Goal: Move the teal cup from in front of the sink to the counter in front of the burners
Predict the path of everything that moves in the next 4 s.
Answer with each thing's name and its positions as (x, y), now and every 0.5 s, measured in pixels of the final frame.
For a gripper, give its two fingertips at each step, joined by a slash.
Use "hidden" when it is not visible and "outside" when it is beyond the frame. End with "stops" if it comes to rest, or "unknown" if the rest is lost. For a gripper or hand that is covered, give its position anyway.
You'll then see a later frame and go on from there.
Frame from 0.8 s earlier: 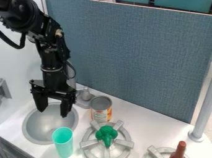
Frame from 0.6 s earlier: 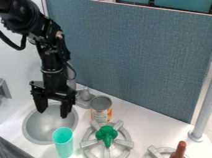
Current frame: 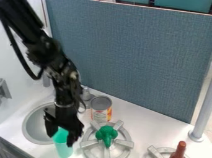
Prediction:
teal plastic cup: (63, 143) (63, 143) (64, 143) (64, 131) (95, 142) (118, 155) (121, 157) stops
black robot gripper: (51, 137)/(70, 146) (59, 144)/(75, 154) (69, 151)/(76, 156) (67, 139)/(72, 143) outside outside outside outside (104, 145)/(122, 157)

